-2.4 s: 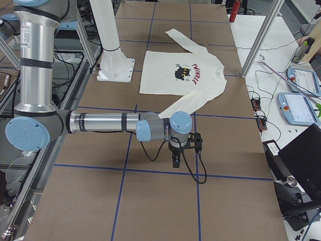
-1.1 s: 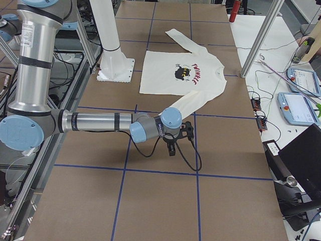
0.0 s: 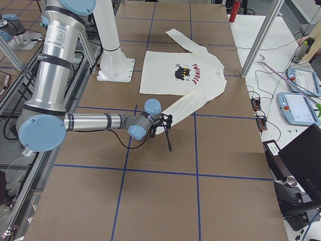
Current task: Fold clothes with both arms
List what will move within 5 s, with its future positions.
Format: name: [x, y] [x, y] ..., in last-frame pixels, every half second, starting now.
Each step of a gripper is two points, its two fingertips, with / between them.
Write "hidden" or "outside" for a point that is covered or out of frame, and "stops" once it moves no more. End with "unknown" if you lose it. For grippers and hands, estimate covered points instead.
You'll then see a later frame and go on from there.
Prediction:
robot's right gripper: [156, 124]/[154, 135] [157, 130]/[155, 137] [156, 132]/[155, 137] [158, 131]/[158, 131] [166, 108]/[166, 108] [184, 72]/[184, 72] [204, 52]/[204, 52] [207, 48]/[207, 48] [200, 46]/[200, 46] stops

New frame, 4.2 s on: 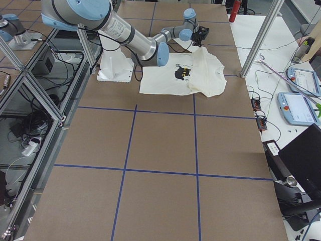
robot's left gripper: [181, 0]/[179, 2] outside/[179, 2] [182, 3]/[180, 4] [178, 19]/[178, 21] [176, 25]/[176, 27] [174, 28]/[174, 30] [173, 29]/[174, 30] stops
robot's right gripper: [200, 47]/[200, 47] [200, 46]/[199, 46] [199, 41]/[196, 46] [195, 44]/[190, 53] [192, 56]/[187, 66] [191, 58]/[186, 69] [192, 62]/[187, 72] stops

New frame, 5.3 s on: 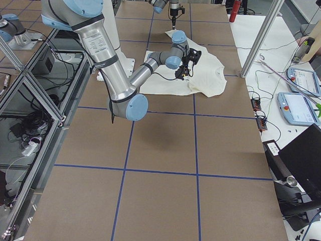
robot's left gripper: [173, 30]/[173, 30] [179, 31]/[179, 31] [191, 46]/[191, 46] [194, 68]/[194, 68] [193, 78]/[193, 78] [192, 77]/[195, 78] [182, 62]/[185, 61] [178, 54]/[180, 54] stops
robot's right gripper: [192, 62]/[187, 72] [191, 73]/[186, 84] [187, 89]/[183, 102] [186, 93]/[182, 107] [185, 94]/[181, 107] [183, 91]/[178, 104] [169, 85]/[163, 95] [150, 82]/[143, 91] [144, 86]/[138, 93] [144, 89]/[139, 95] [143, 91]/[141, 94]

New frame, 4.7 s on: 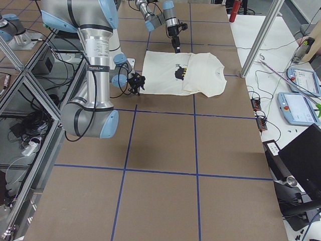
robot's left gripper: [177, 54]/[179, 53] [177, 54]/[179, 53] [177, 53]/[179, 52] [163, 52]/[165, 54] [151, 50]/[153, 54] [150, 48]/[151, 52] [149, 49]/[150, 52] [148, 50]/[149, 53] [147, 50]/[148, 53] [147, 51]/[147, 53] [145, 52]/[145, 52]
robot's right gripper: [144, 90]/[140, 95] [142, 93]/[142, 93] [142, 91]/[142, 91] [142, 87]/[142, 88] stops

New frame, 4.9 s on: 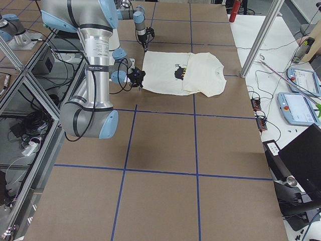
cream long-sleeved shirt: [183, 74] [182, 74] [181, 73] [182, 73] [187, 74] [193, 74] [195, 74] stops
robot's left gripper: [145, 52]/[145, 52] [143, 48]/[143, 48] [143, 42]/[144, 42] [159, 38]/[159, 38] [176, 38]/[176, 38] [193, 43]/[193, 43] [203, 46]/[203, 46] [206, 49]/[206, 49] [209, 47]/[210, 48] [205, 45]/[206, 46] [204, 45]/[205, 46]
robot's right gripper: [142, 87]/[142, 87] [140, 87]/[140, 87] [138, 82]/[138, 83] [154, 79]/[154, 79] [175, 81]/[175, 81] [198, 84]/[198, 84] [211, 87]/[211, 88] [213, 91]/[213, 91] [213, 89]/[212, 90] [195, 86]/[192, 91] [182, 89]/[177, 95]

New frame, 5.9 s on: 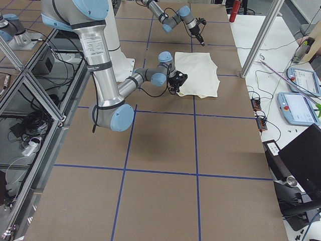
cream long-sleeved shirt: [197, 74] [186, 78] [172, 83] [160, 86] [160, 86] [160, 86] [161, 86] [162, 85] [167, 83] [174, 79] [182, 76]
robot's left gripper: [203, 45]/[204, 46] [203, 45]/[204, 46] [199, 44]/[200, 45] [185, 49]/[187, 49] [172, 58]/[174, 59] [170, 60]/[172, 61] [168, 61]/[170, 63] [170, 61]/[171, 62] [182, 57]/[182, 57] [202, 58]/[202, 58] [211, 59]/[211, 59]
robot's right gripper: [179, 92]/[178, 92] [162, 91]/[162, 91] [127, 84]/[127, 84] [127, 79]/[121, 86] [147, 78]/[139, 87] [156, 78]/[148, 87] [157, 77]/[149, 87] [157, 78]/[149, 88] [157, 79]/[149, 88] [158, 76]/[150, 85] [159, 74]/[151, 84]

